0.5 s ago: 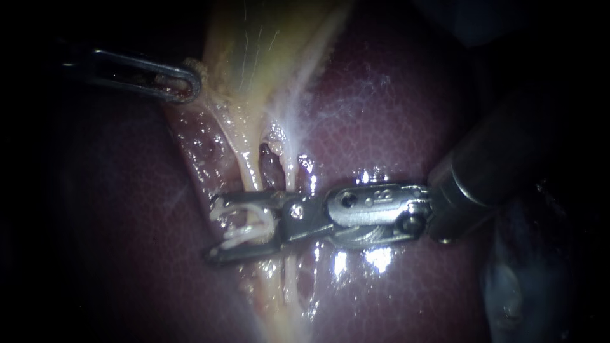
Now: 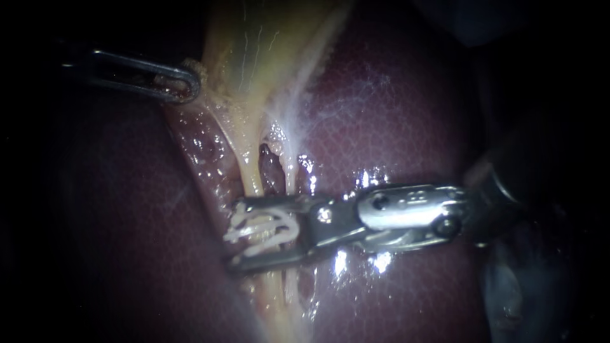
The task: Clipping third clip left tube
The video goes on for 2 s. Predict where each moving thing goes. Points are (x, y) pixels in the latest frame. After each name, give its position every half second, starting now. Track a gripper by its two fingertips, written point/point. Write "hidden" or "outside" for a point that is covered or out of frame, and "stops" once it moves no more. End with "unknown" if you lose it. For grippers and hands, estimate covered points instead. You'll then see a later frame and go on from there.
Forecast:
white surgical clip: (267, 227) (322, 194) (297, 189) (273, 186) (248, 184)
right gripper: (234, 207)/(227, 265) (286, 171)/(278, 232) (268, 177)/(266, 218) (242, 173)/(239, 212) (215, 170)/(212, 207)

